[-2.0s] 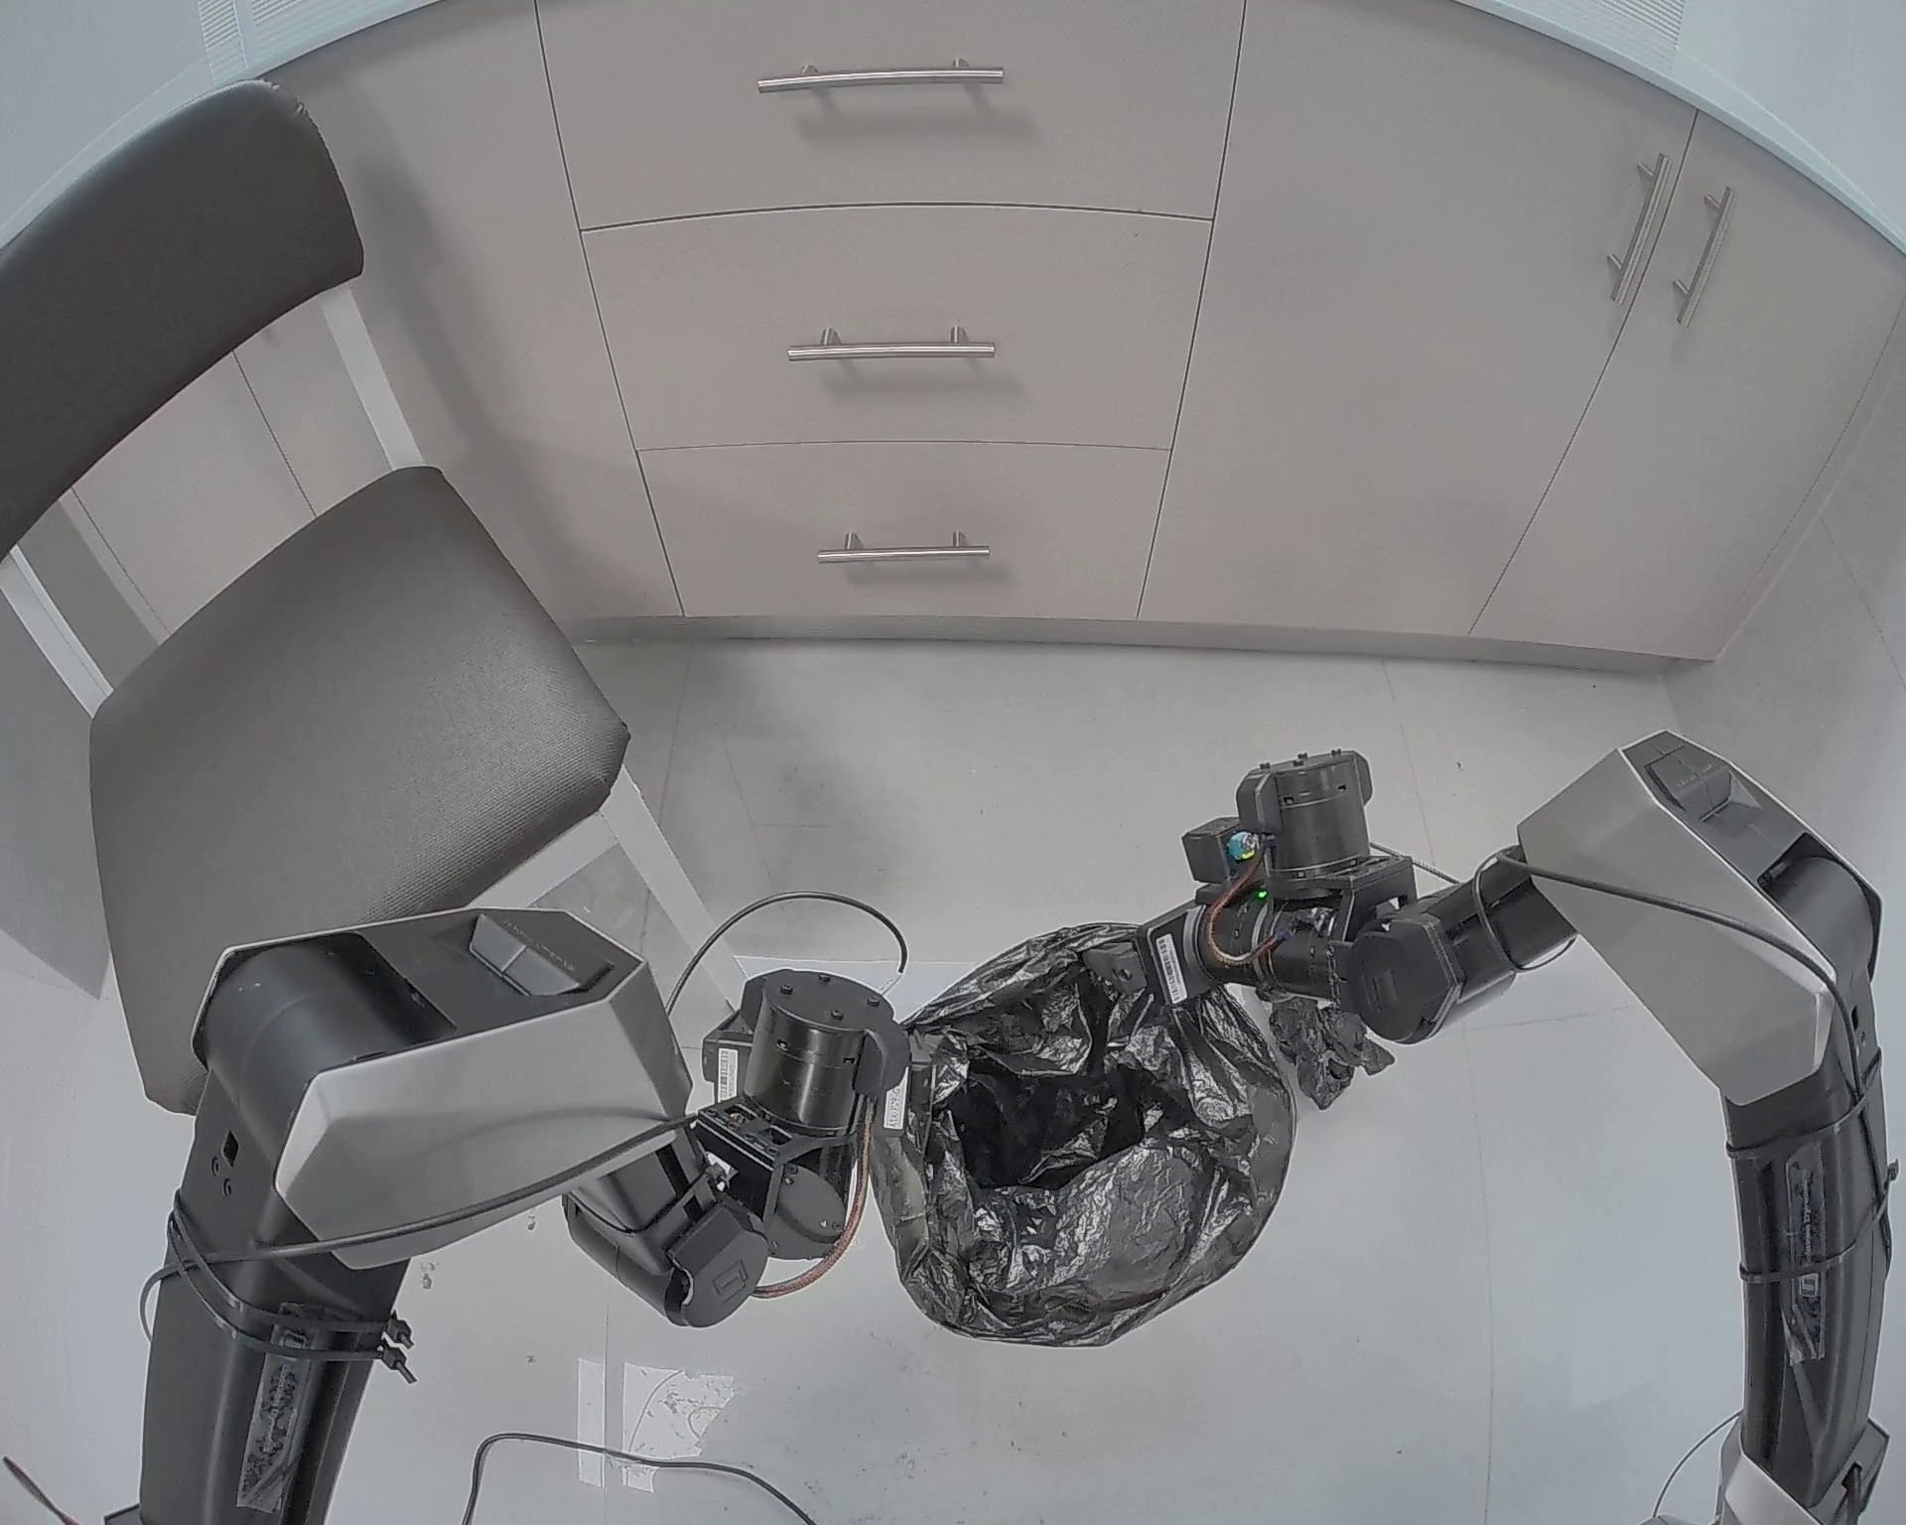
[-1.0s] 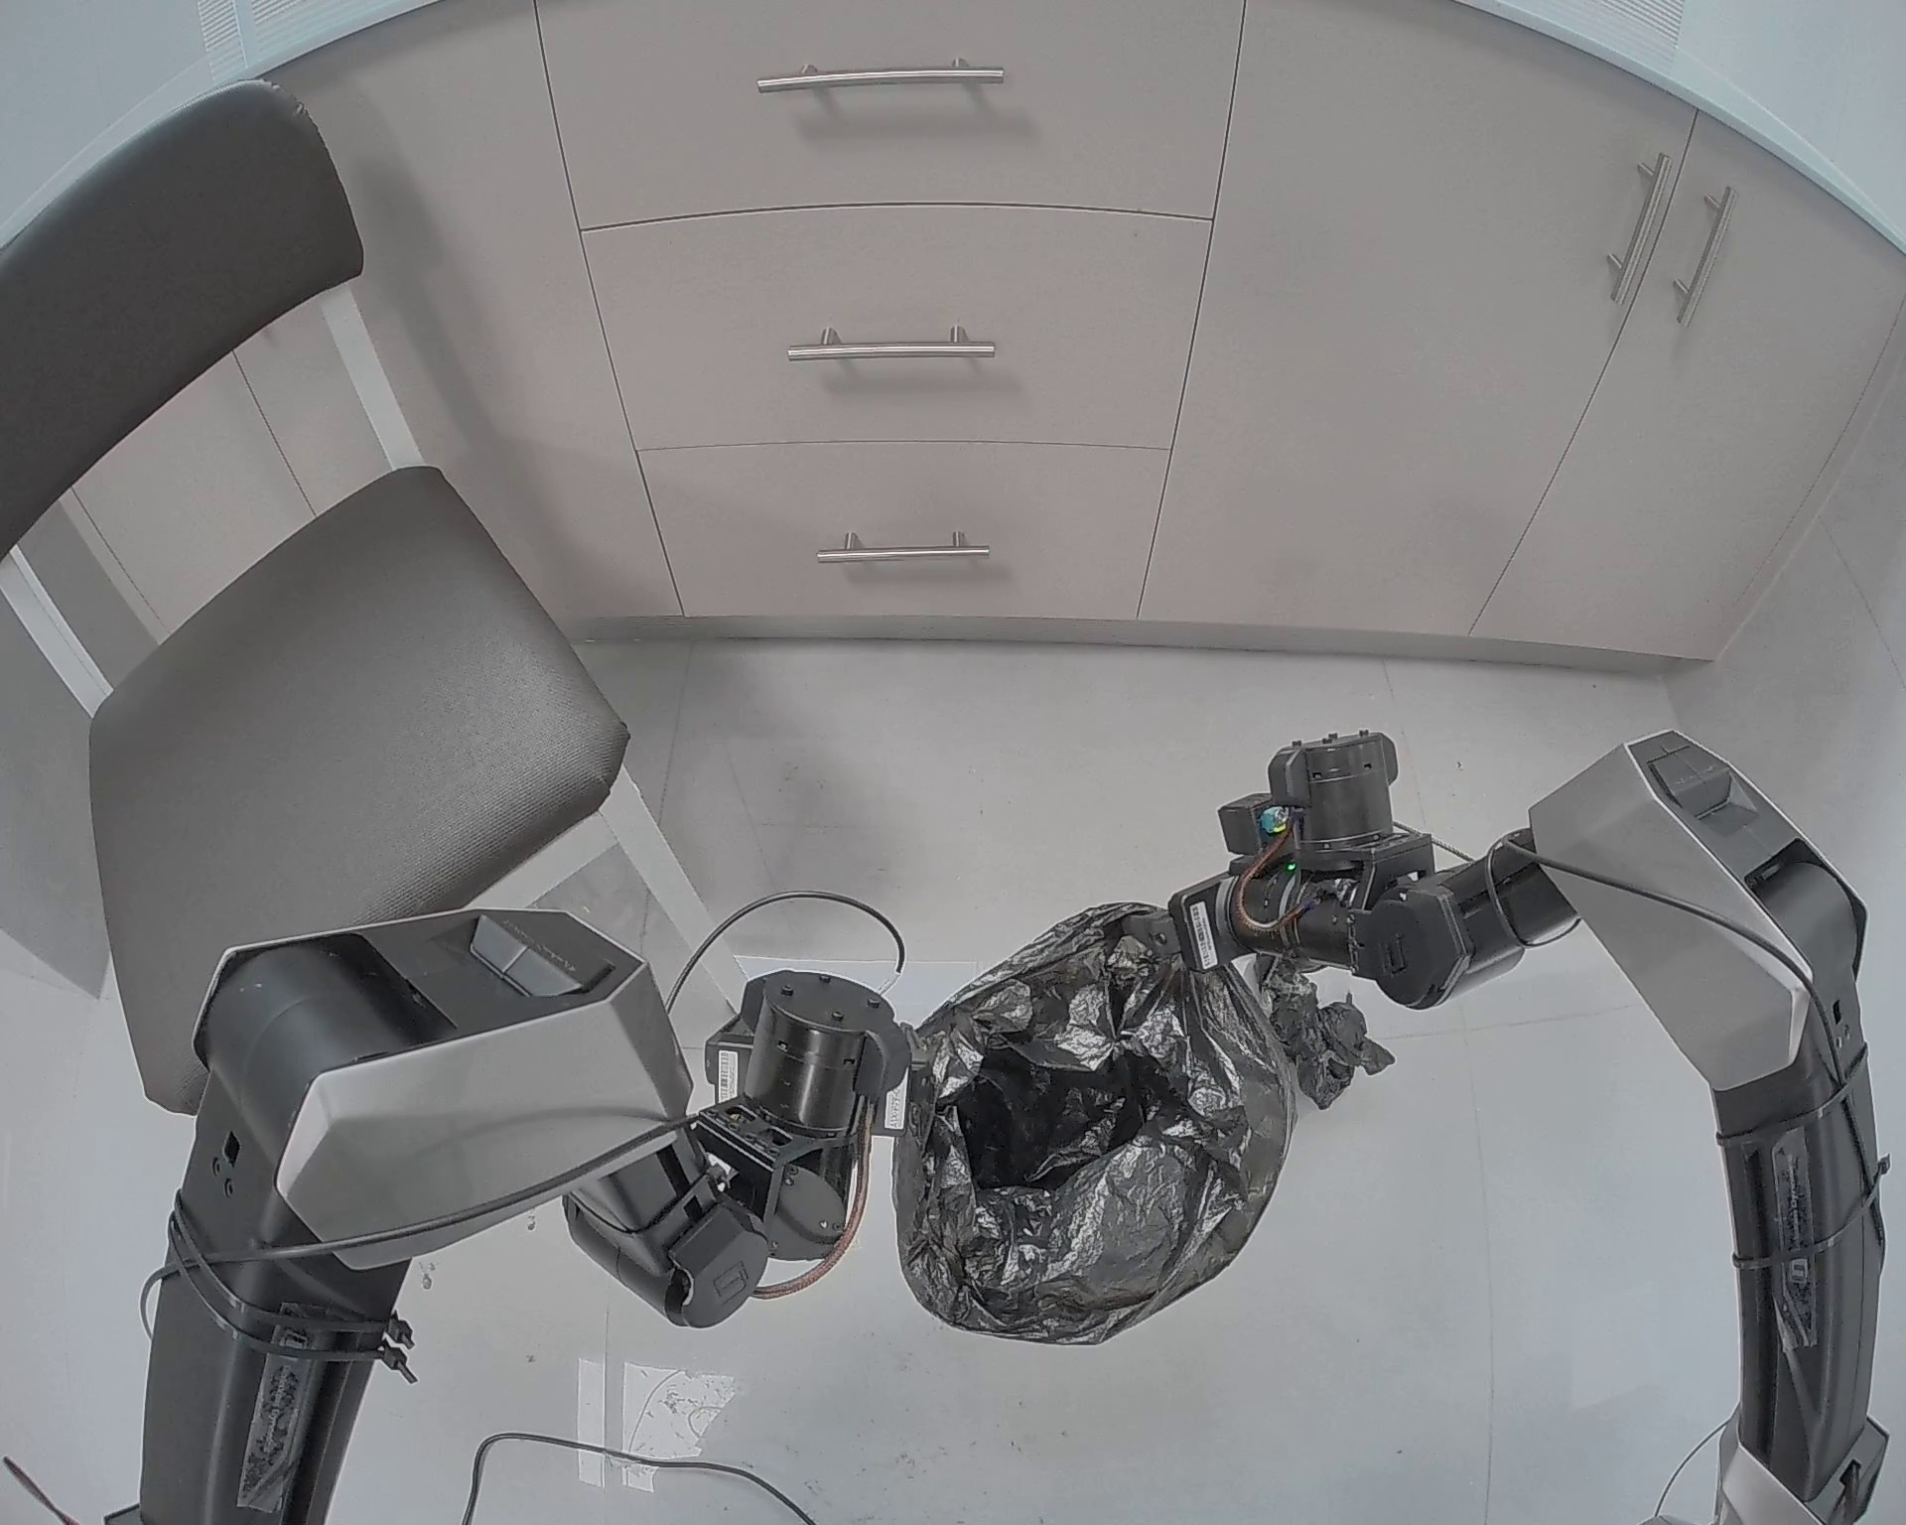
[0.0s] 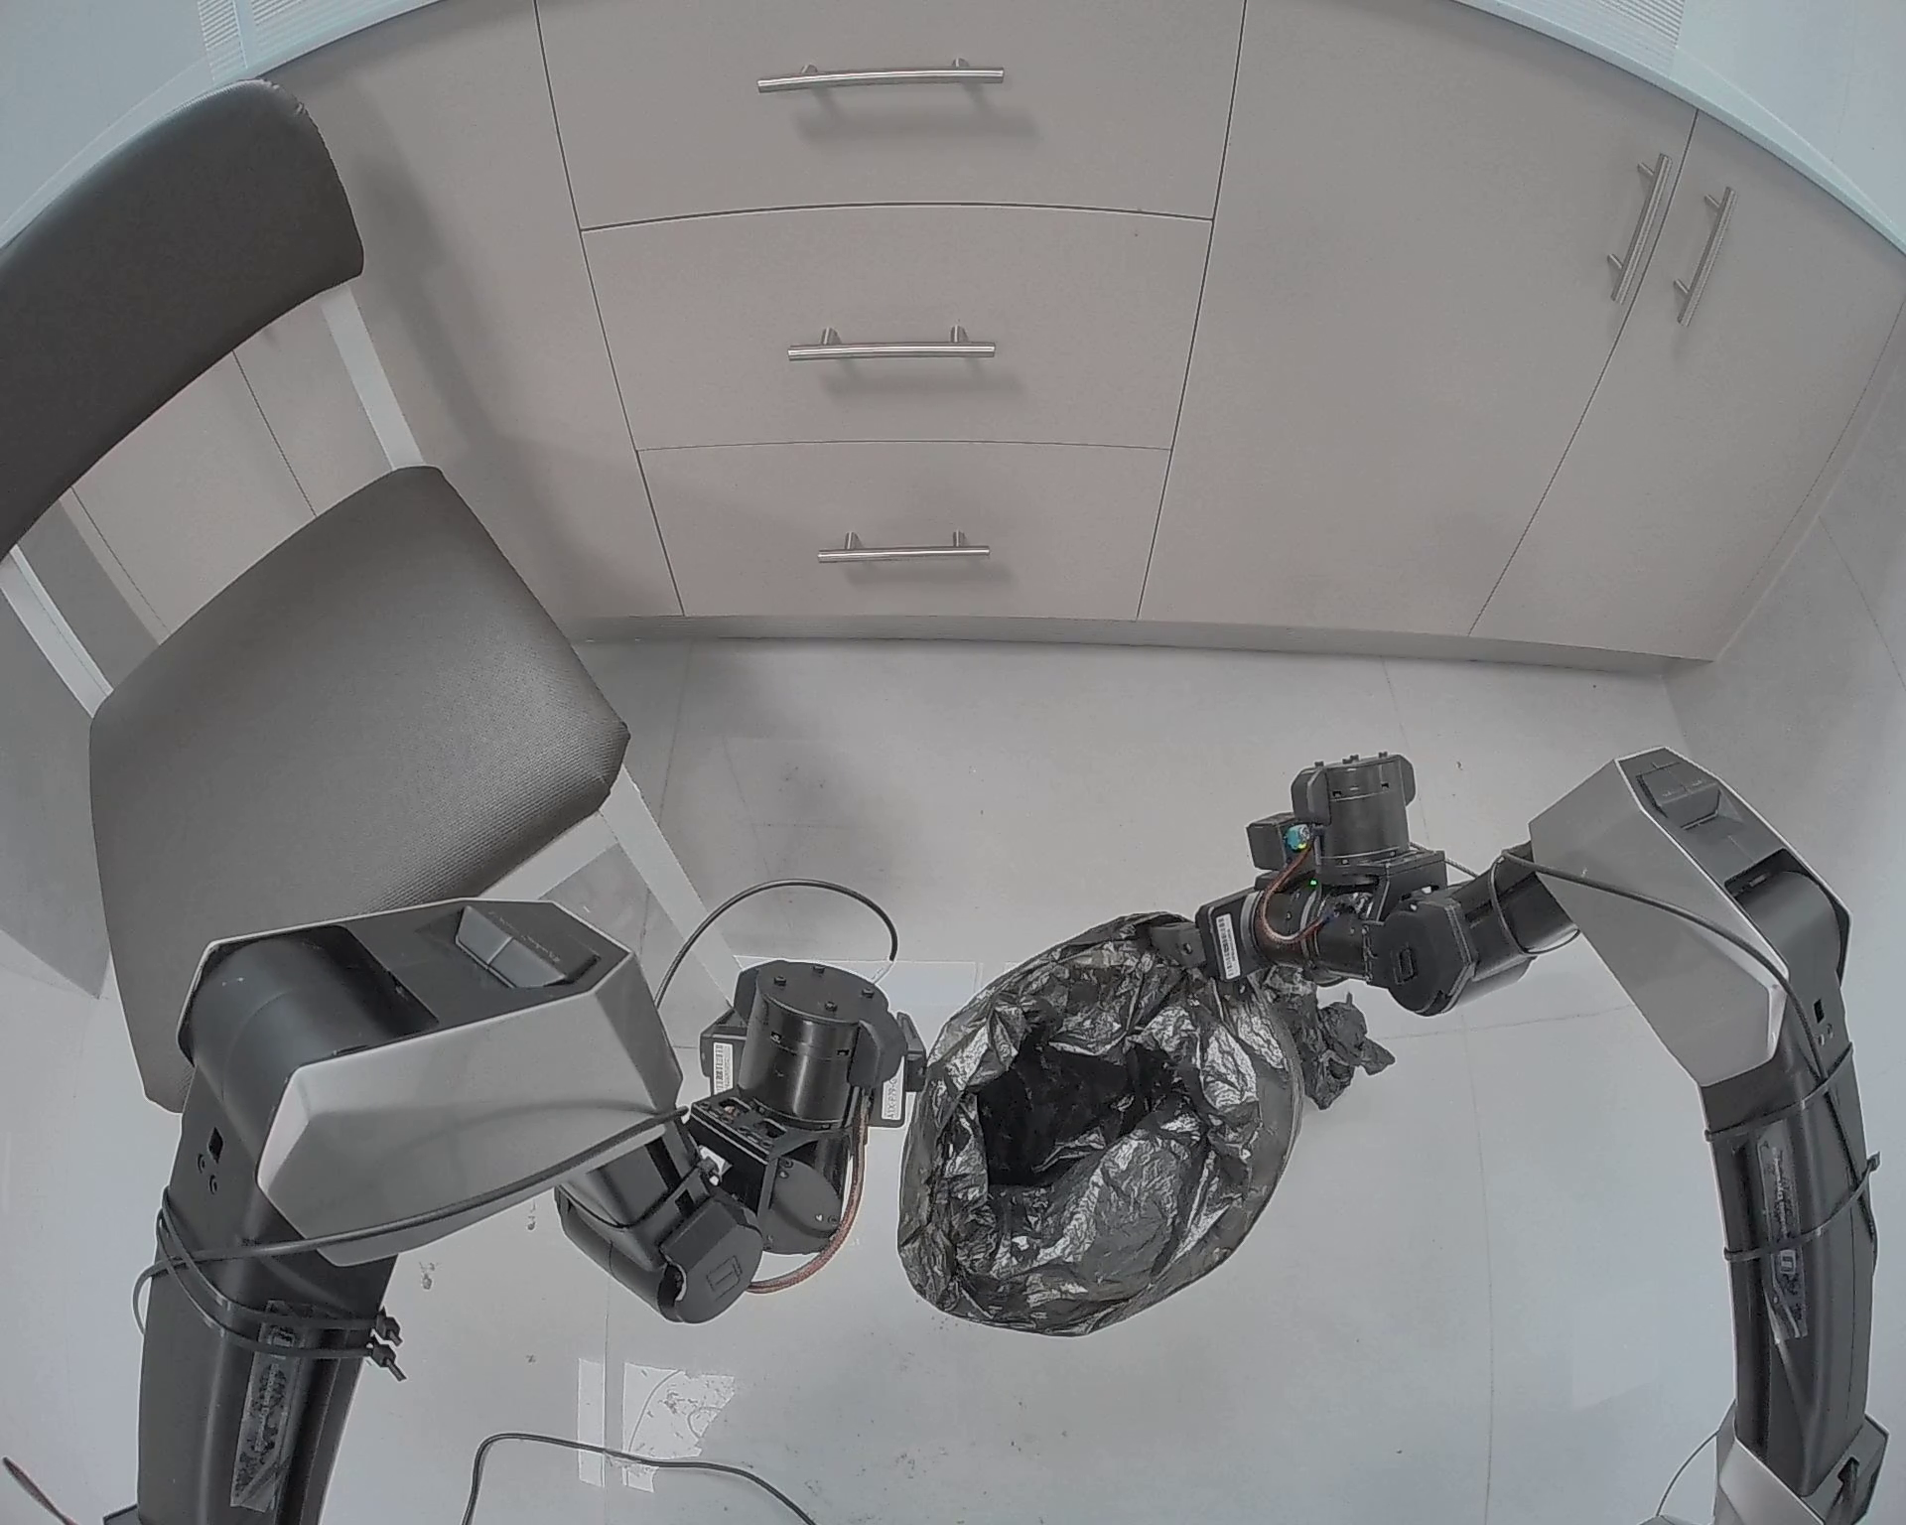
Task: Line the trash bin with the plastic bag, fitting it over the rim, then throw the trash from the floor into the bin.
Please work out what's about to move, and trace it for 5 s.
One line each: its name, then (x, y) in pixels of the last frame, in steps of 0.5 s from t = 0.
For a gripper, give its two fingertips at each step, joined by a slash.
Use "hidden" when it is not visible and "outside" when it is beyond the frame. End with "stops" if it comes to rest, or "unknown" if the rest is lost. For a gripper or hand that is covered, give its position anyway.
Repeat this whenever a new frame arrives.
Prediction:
robot's right gripper: (1160, 926)/(1264, 886) (1170, 906)/(1278, 871) (1185, 975)/(1298, 938) (1195, 1072)/(1304, 1036) (1211, 1086)/(1316, 1054) (1218, 1086)/(1323, 1055) (1157, 1128)/(1277, 1084) (1080, 1189)/(1193, 1100) (1027, 1232)/(1123, 1121) (1014, 1265)/(1105, 1157) (1024, 1320)/(1112, 1214)

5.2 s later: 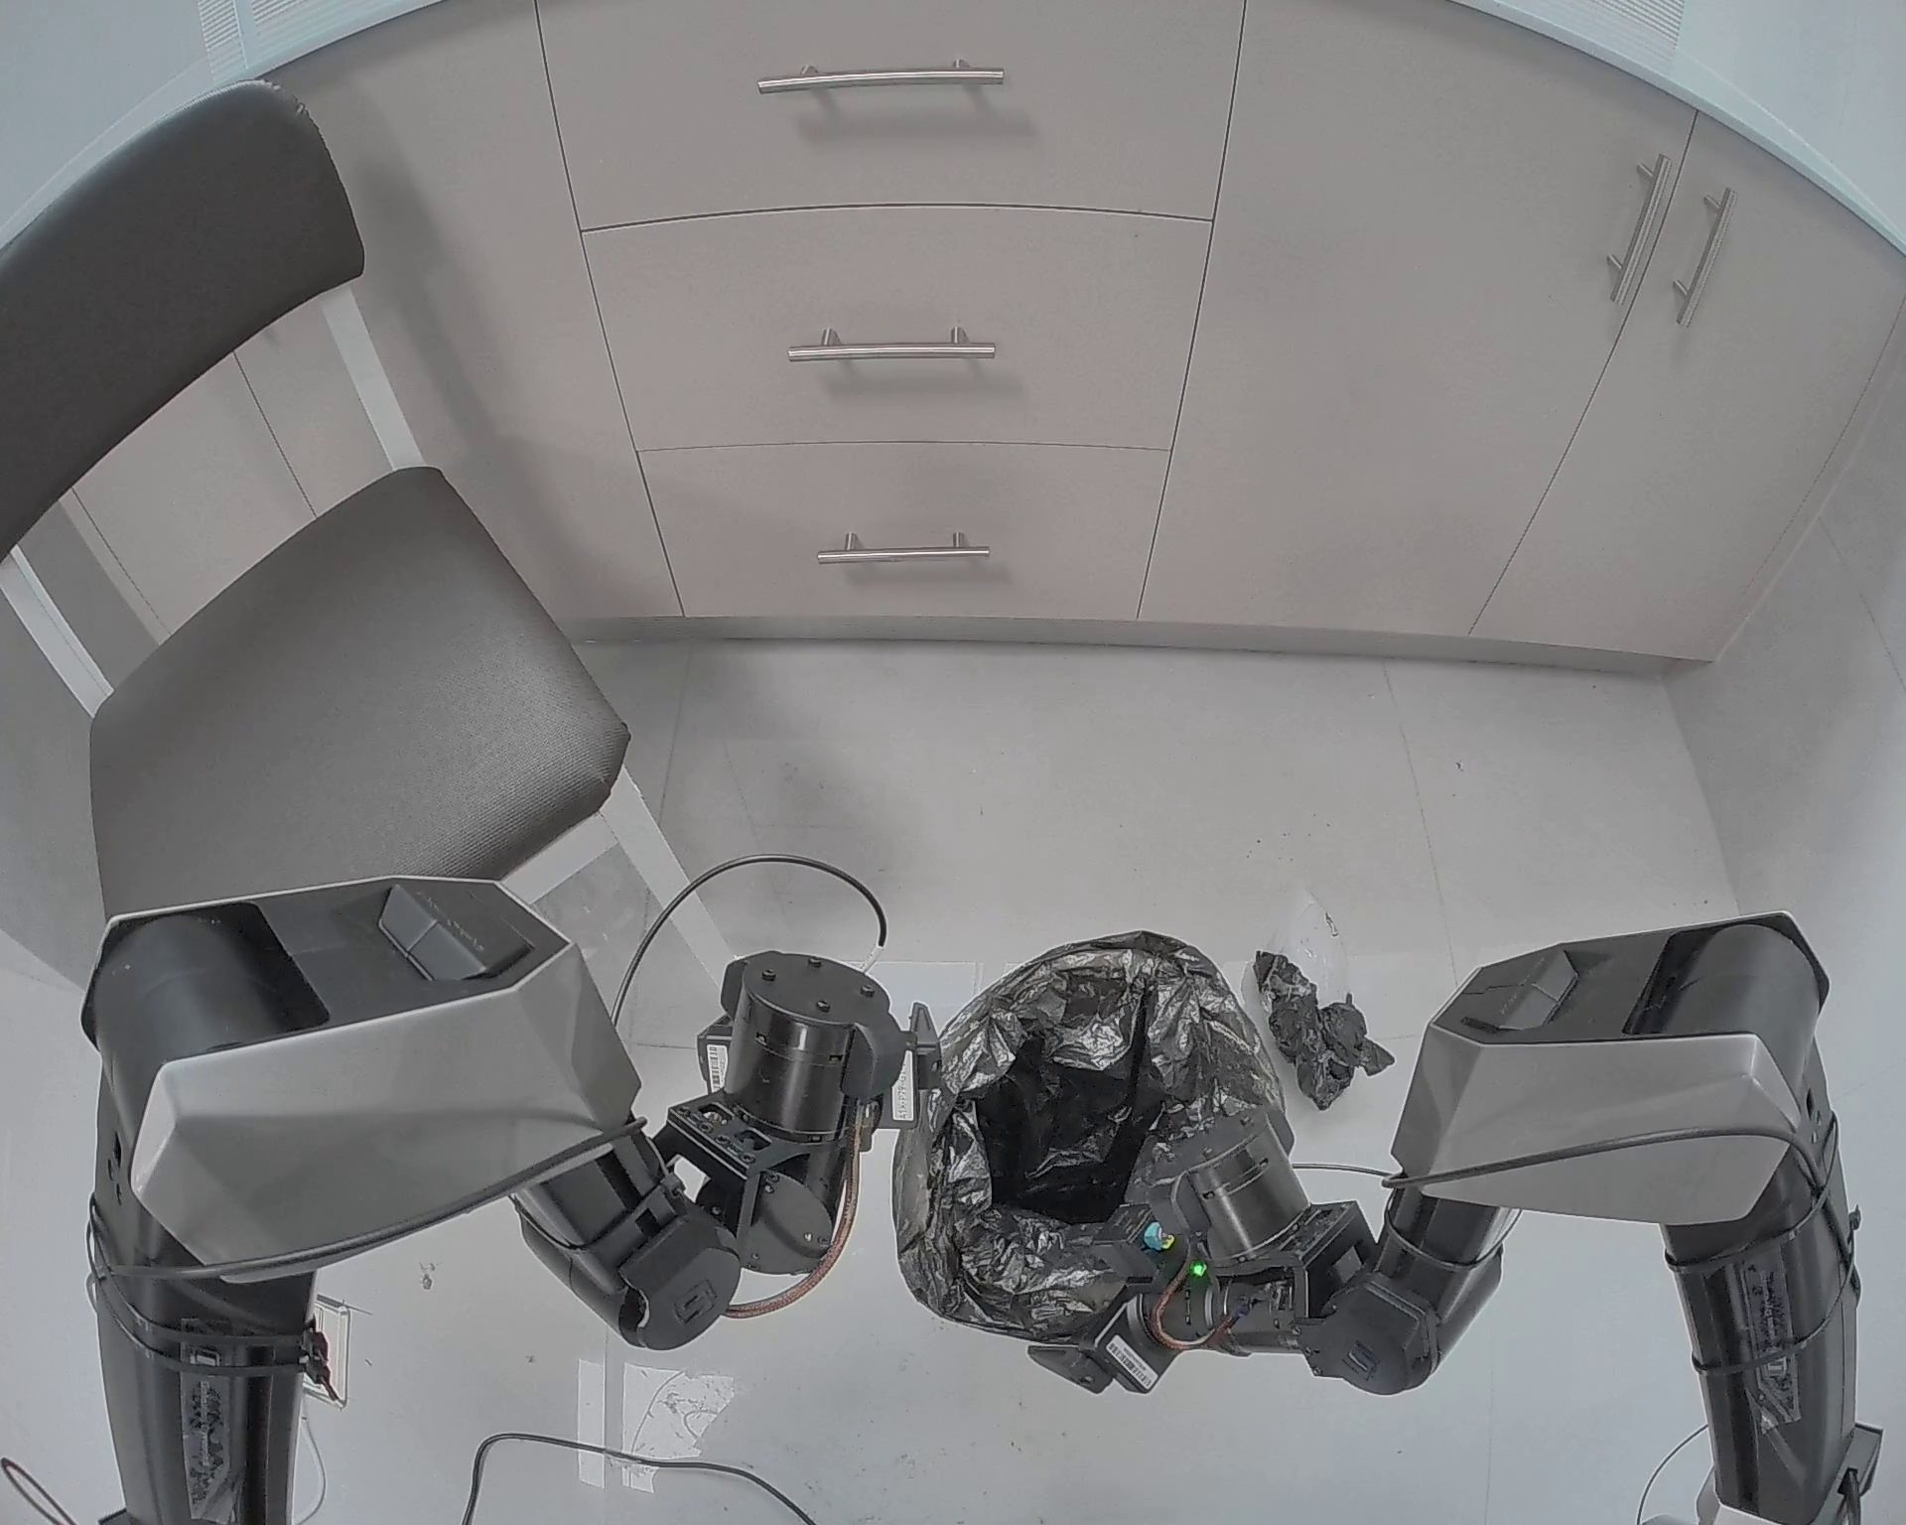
crumpled black and white trash: (1316, 1007) (1316, 1007) (1316, 1007) (1316, 1007) (1316, 1007) (1316, 1007) (1331, 1047) (1346, 1088) (1335, 1070) (1331, 1056) (1330, 1054)
robot's left gripper: (760, 1013)/(914, 1017) (760, 1009)/(917, 1012) (766, 977)/(939, 983) (602, 874)/(803, 874) (140, 903)/(306, 909) outside/(30, 1073) outside/(19, 1197) outside/(75, 1273) (6, 1307)/(104, 1301) outside/(77, 1267) outside/(81, 1266)
robot's right gripper: (1038, 1342)/(1125, 1237) (1022, 1291)/(1124, 1193) (1066, 1117)/(1198, 1028) (1341, 769)/(1464, 752) (1401, 623)/(1503, 654) (1415, 670)/(1499, 712) (1376, 845)/(1457, 882) (1337, 1138)/(1422, 1166) (1344, 1131)/(1428, 1162) (1358, 1069)/(1443, 1107) (1299, 1033)/(1390, 1065)

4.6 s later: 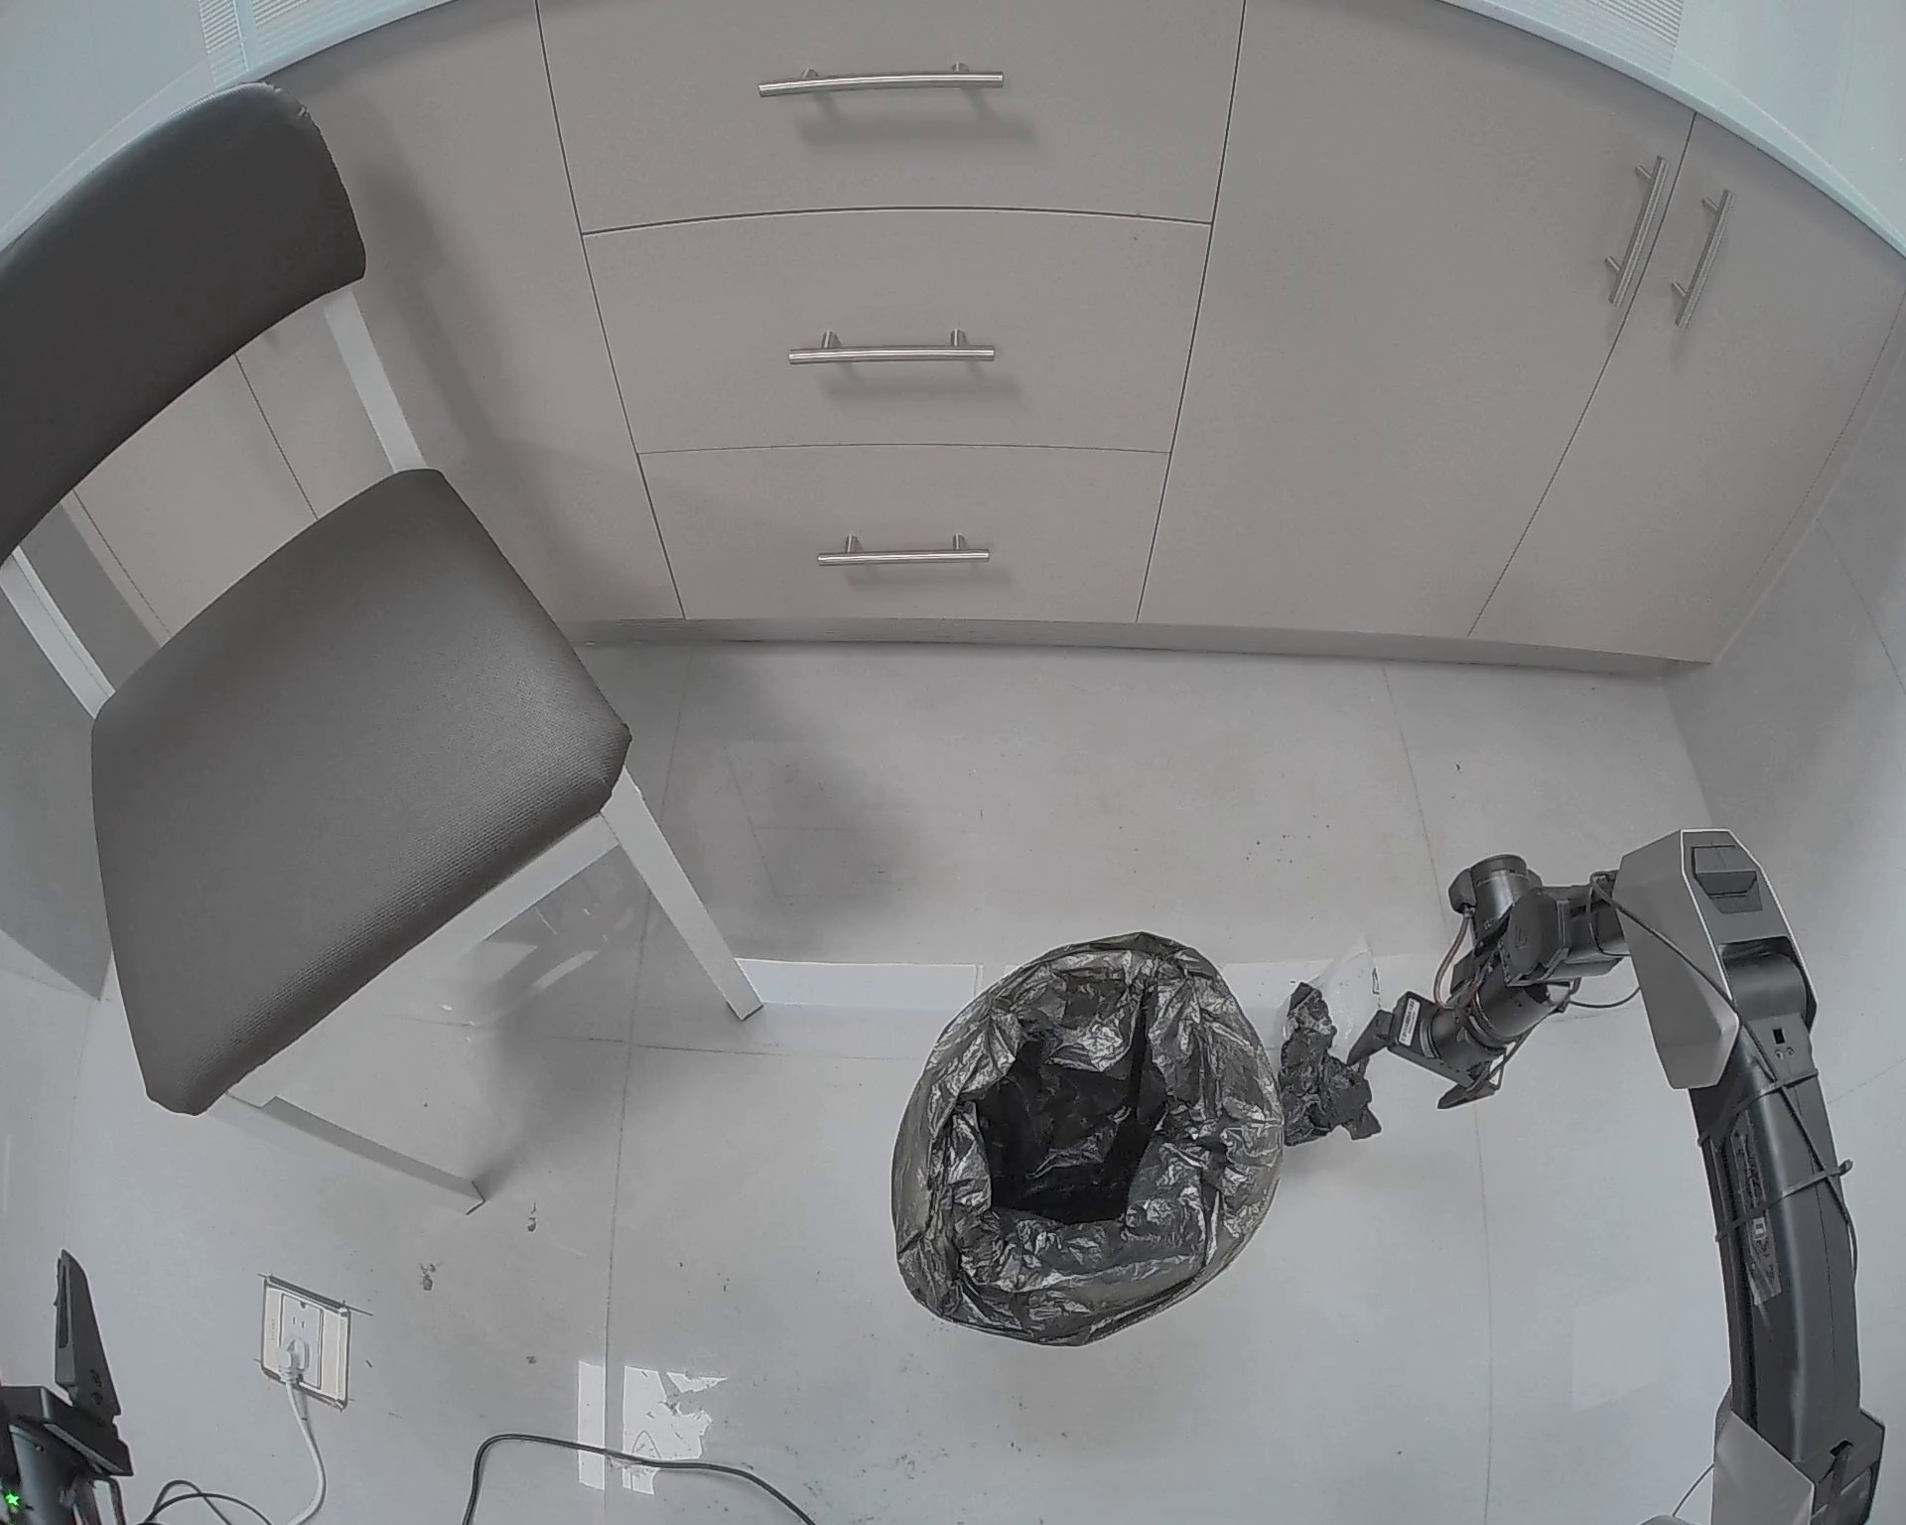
crumpled black and white trash: (1331, 1054) (1329, 1054) (1329, 1055) (1330, 1056) (1331, 1057) (1340, 1059) (1375, 1076) (1395, 1043) (1403, 987) (1379, 954) (1325, 961)
robot's right gripper: (1356, 1059)/(1441, 1096) (1290, 1034)/(1381, 1065) (1263, 1076)/(1356, 1102) (1273, 1111)/(1364, 1132) (1330, 1136)/(1343, 1139) (1346, 1138)/(1349, 1139) (1384, 1099)/(1388, 1100) (1419, 1038)/(1423, 1040) (1432, 975)/(1436, 976) (1389, 928)/(1394, 930) (1337, 932)/(1343, 933)

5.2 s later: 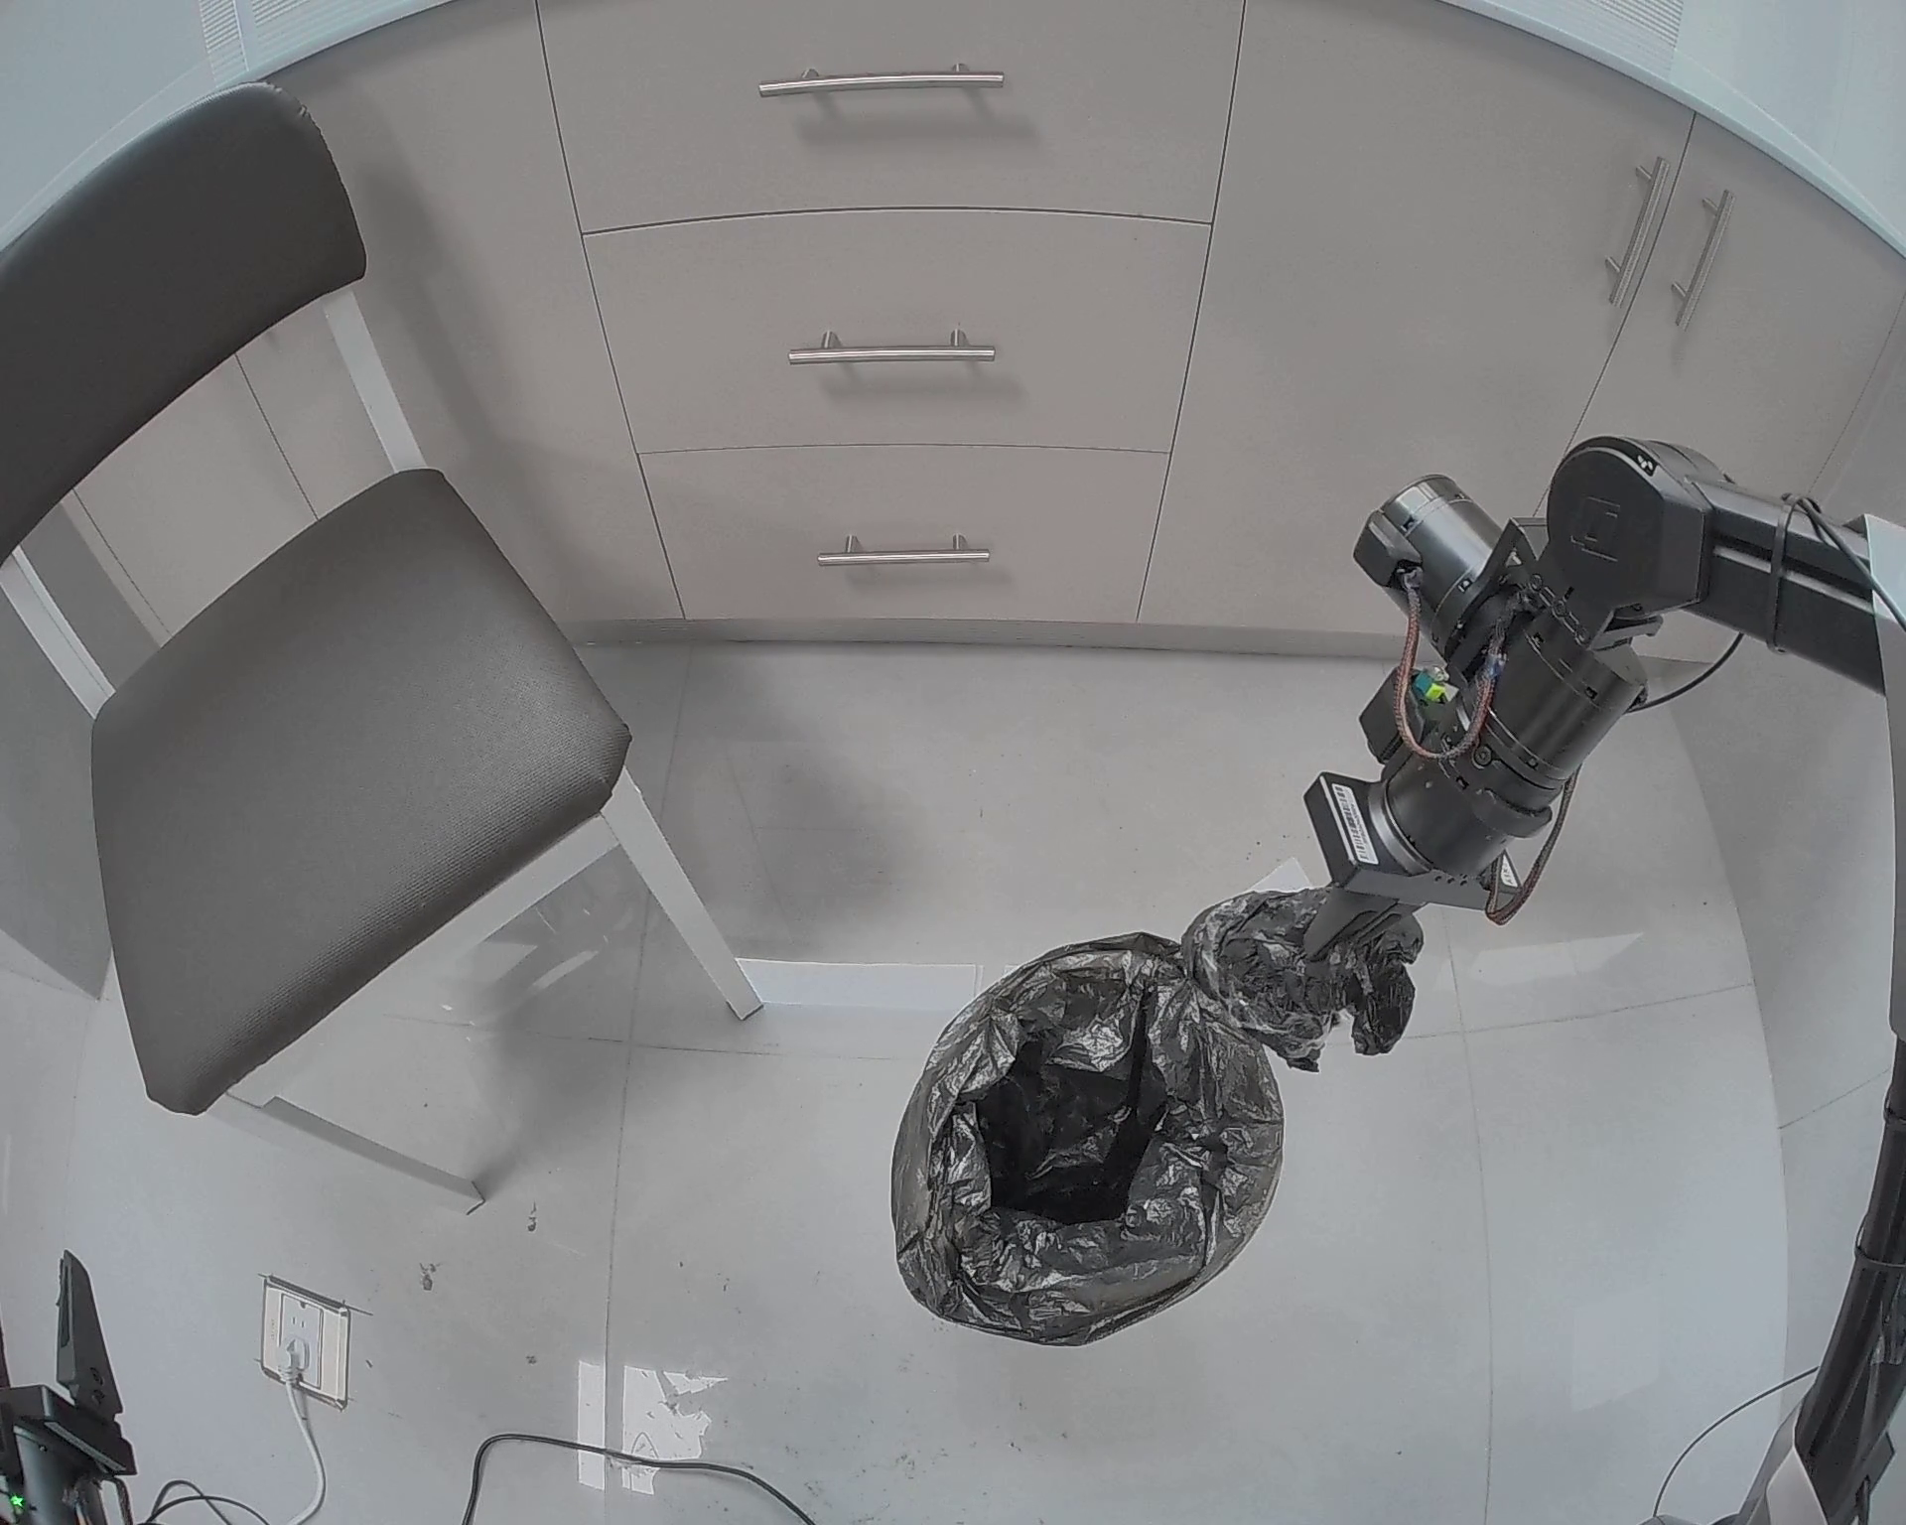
crumpled black and white trash: (1301, 971) (1248, 1024) (1207, 1069) (1173, 1109) (1143, 1143) (1125, 1152) (1107, 1162) (1089, 1168) stops
robot's right gripper: (1312, 946)/(1318, 947) (1254, 994)/(1261, 994) (1188, 1067)/(1195, 1066) (1154, 1118)/(1162, 1117) (1146, 1136)/(1153, 1134) (1151, 1134)/(1158, 1133) (1162, 1128)/(1170, 1126) (1075, 1147)/(1244, 1110) (1105, 1173)/(1188, 1153) (1099, 1195)/(1106, 1194) (1079, 1205)/(1085, 1203)

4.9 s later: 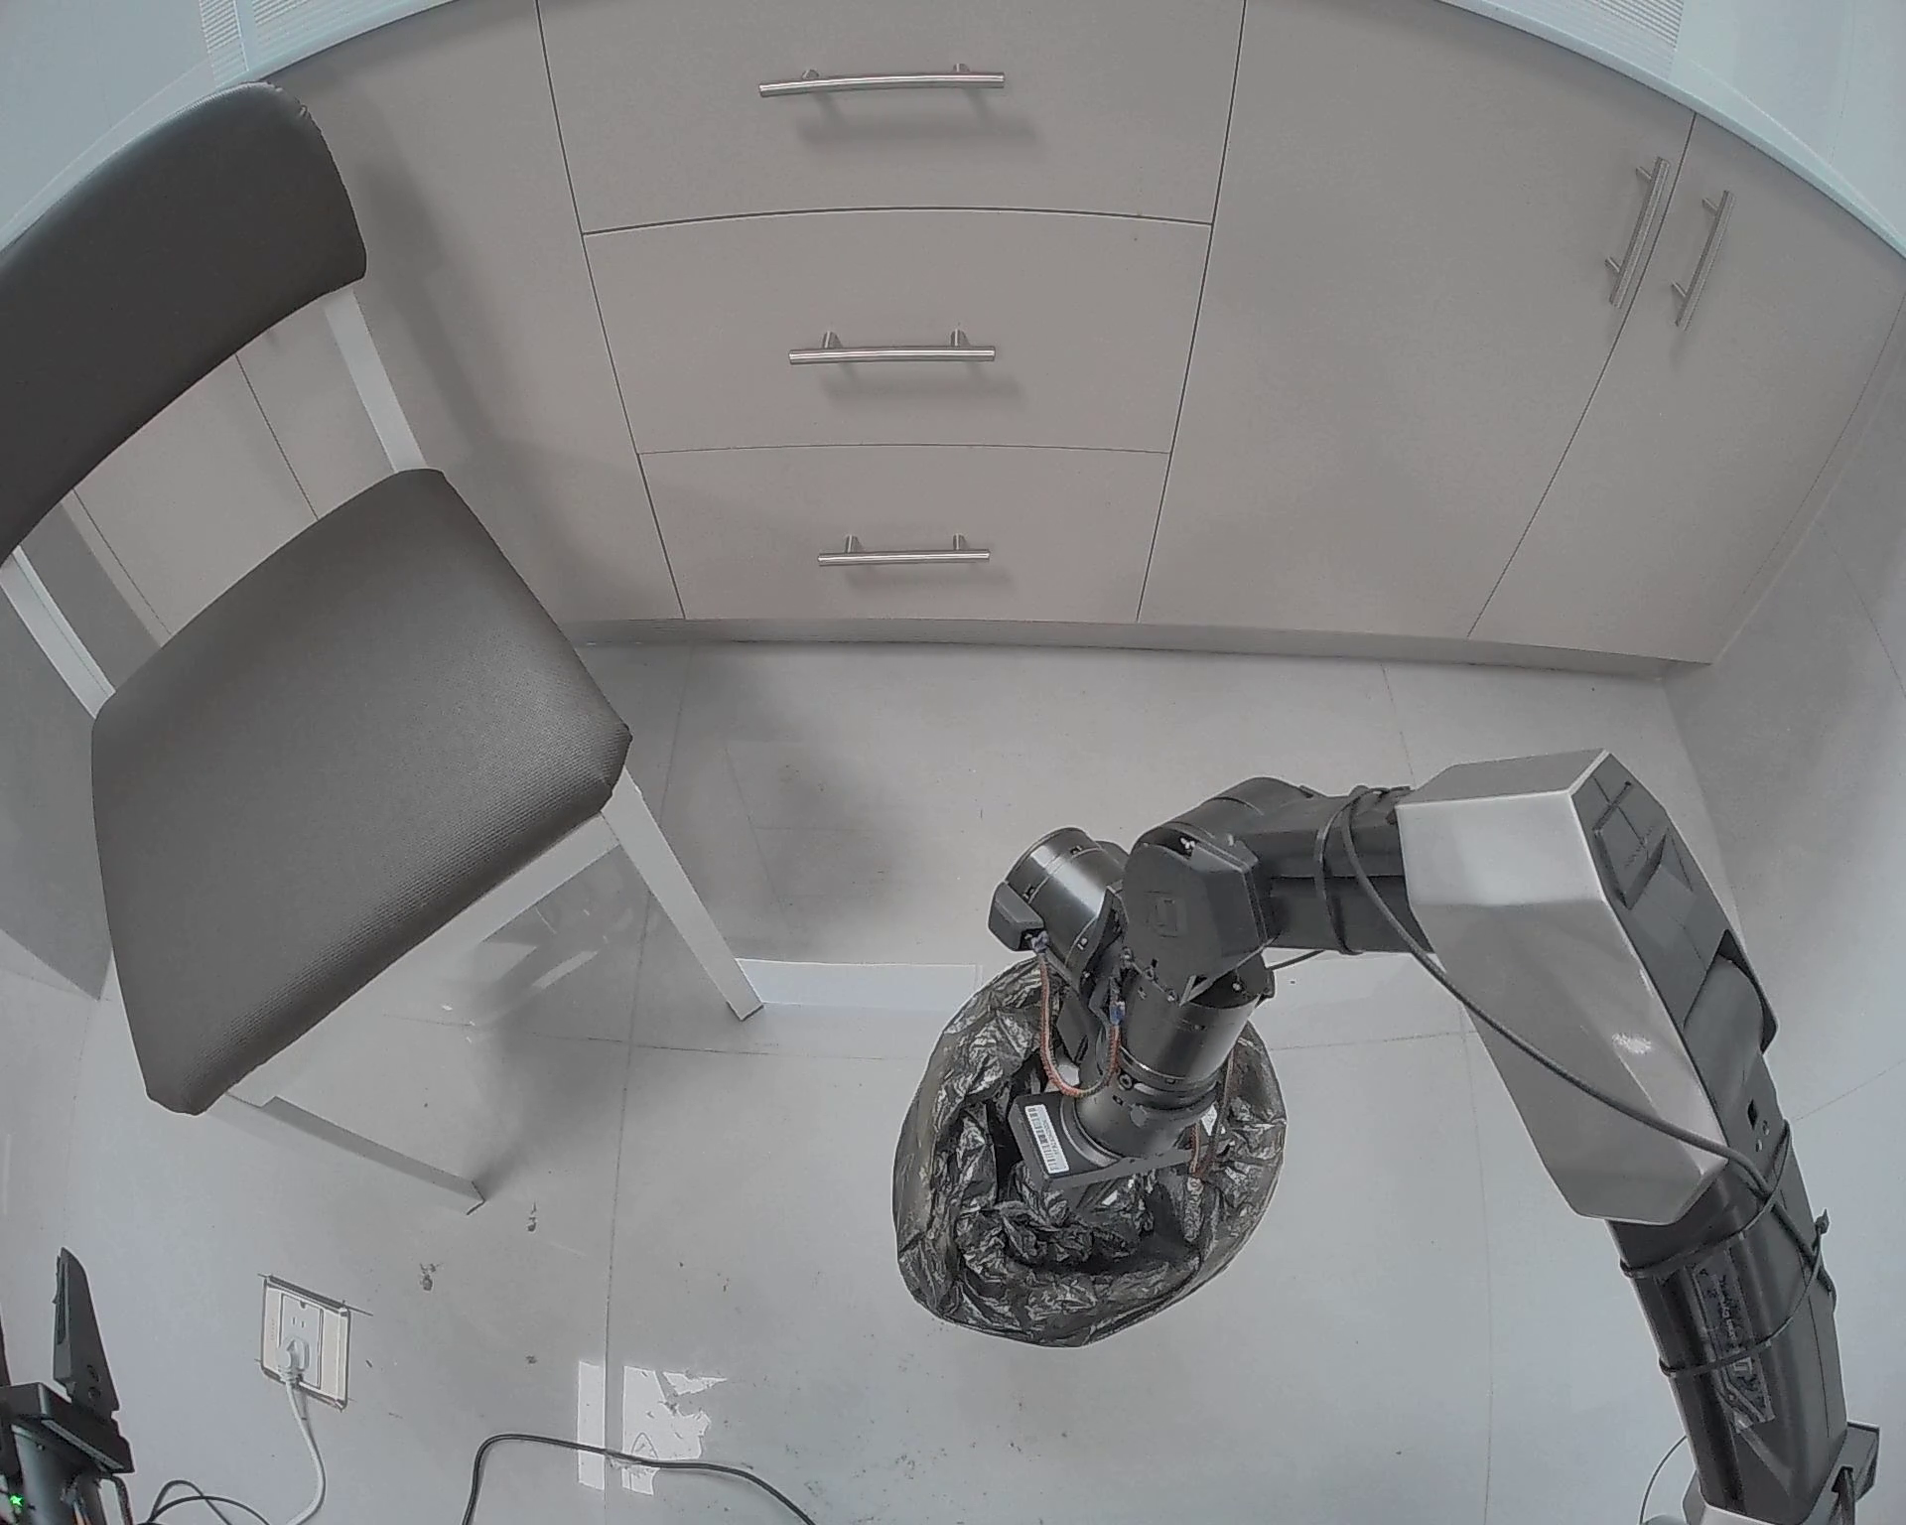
robot's left gripper: outside/(75, 1260) outside/(75, 1260) outside/(75, 1260) outside/(74, 1259) (1, 1289)/(80, 1262) (11, 1282)/(101, 1271) (20, 1281)/(115, 1278) (61, 1274)/(174, 1311) (70, 1274)/(189, 1322) (83, 1276)/(213, 1342) (85, 1277)/(216, 1345)
robot's right gripper: (1075, 1199)/(1081, 1198) (1058, 1193)/(1064, 1192) (1065, 1185)/(1071, 1185) (1085, 1196)/(1090, 1195) (1088, 1202)/(1093, 1201) (1093, 1194)/(1098, 1193) (1091, 1091)/(1096, 1091) (1091, 984)/(1097, 984) (1185, 787)/(1192, 788) (1510, 541)/(1516, 543) outside

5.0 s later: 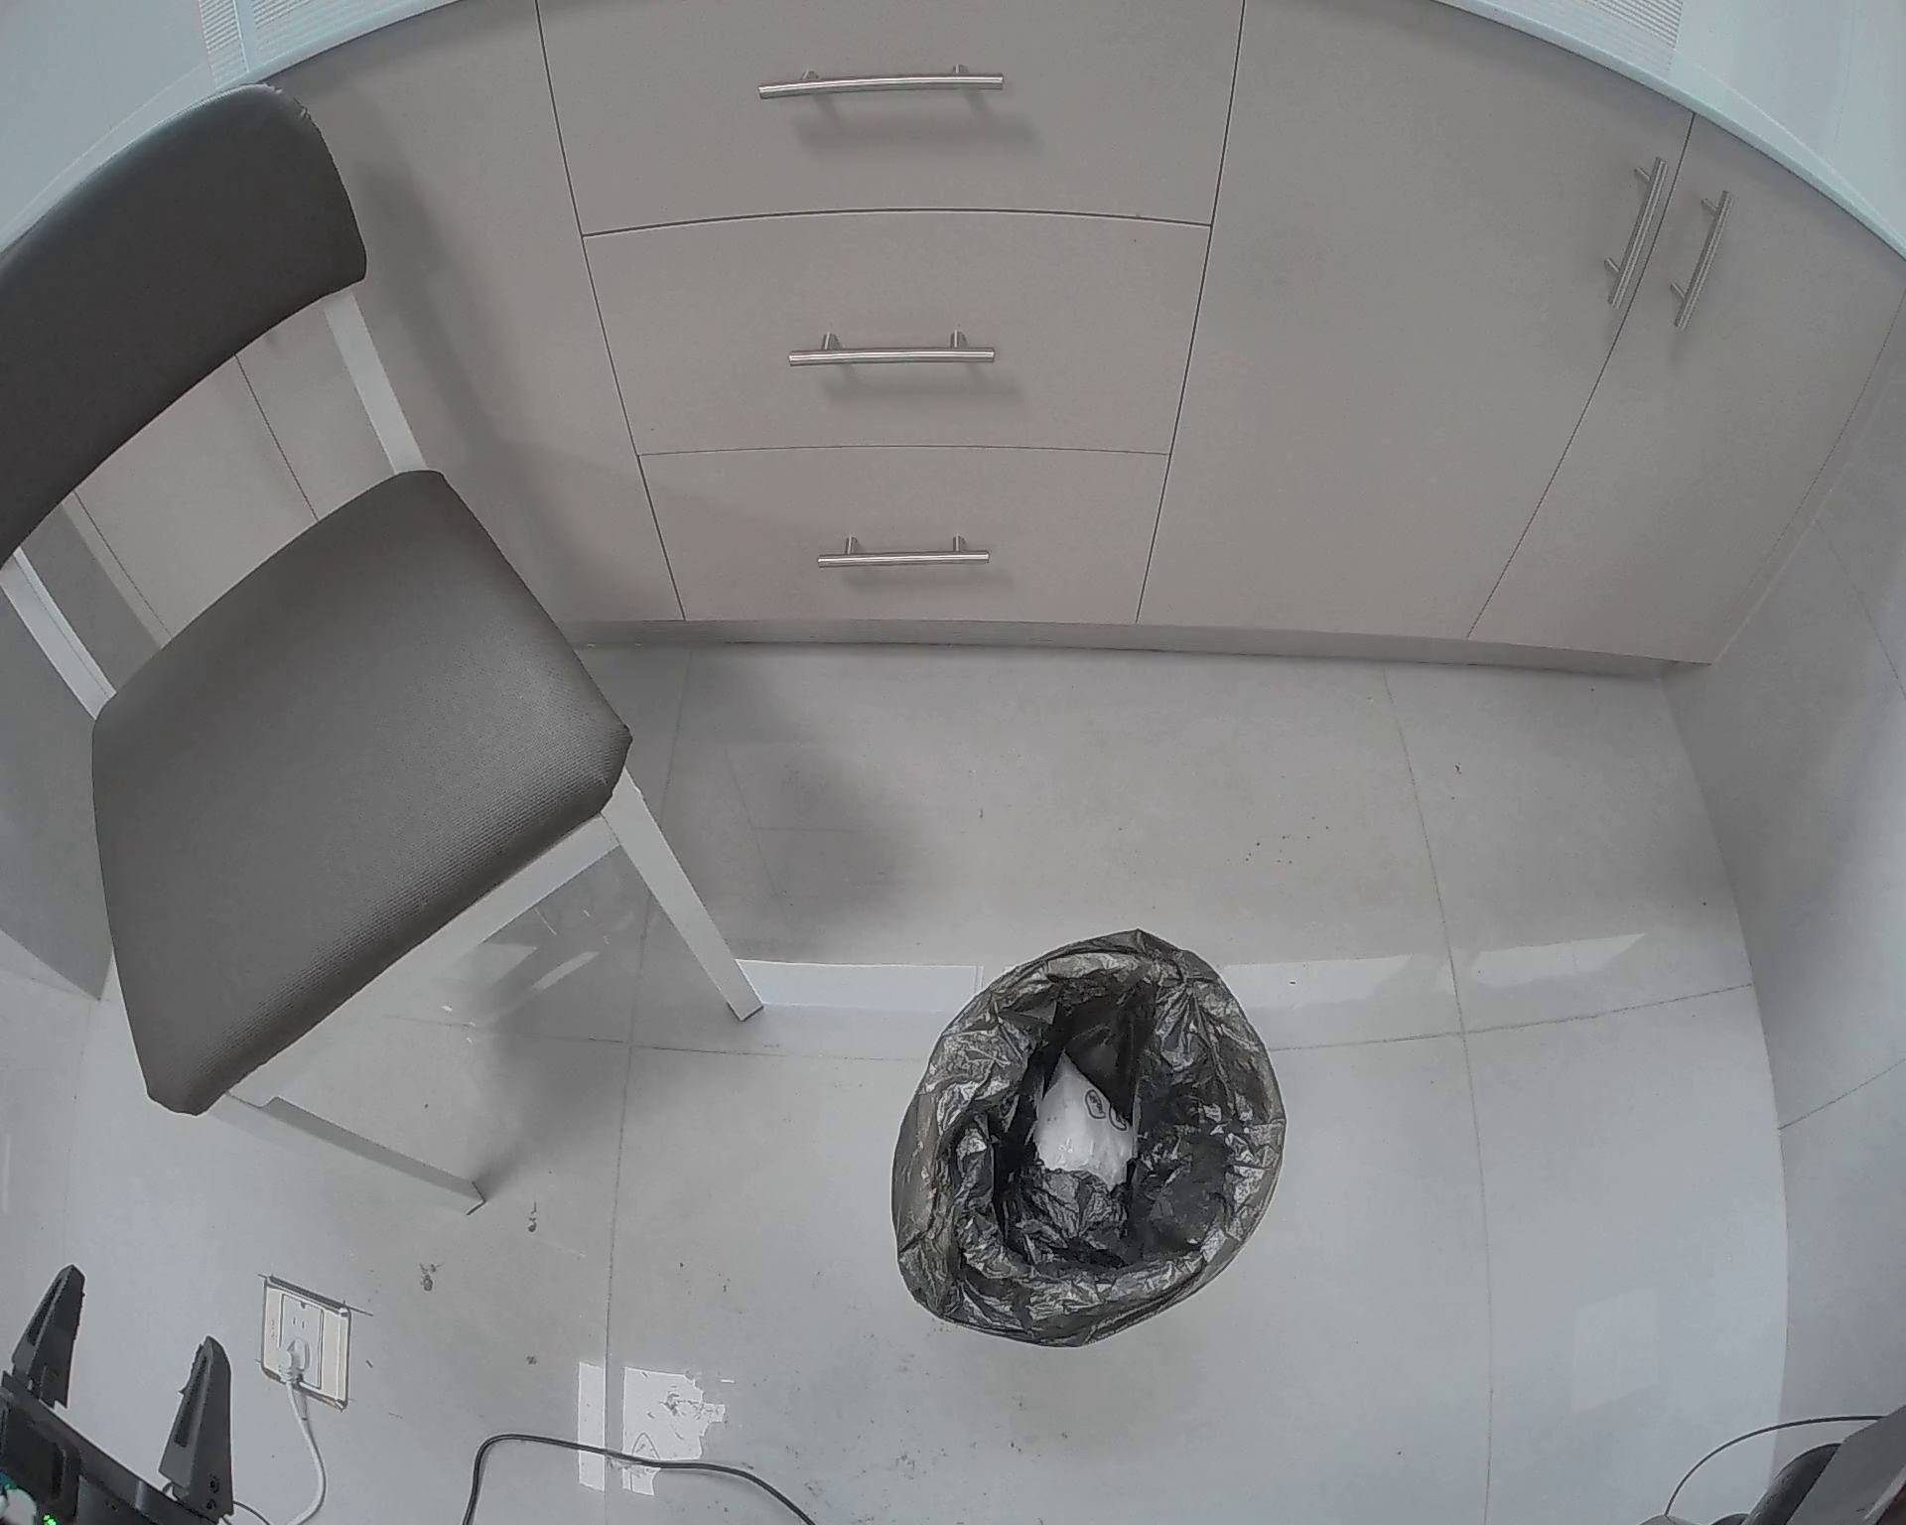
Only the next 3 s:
robot's right gripper: outside outside outside outside outside (1834, 1259)/(1839, 1256) (1834, 1260)/(1838, 1257)

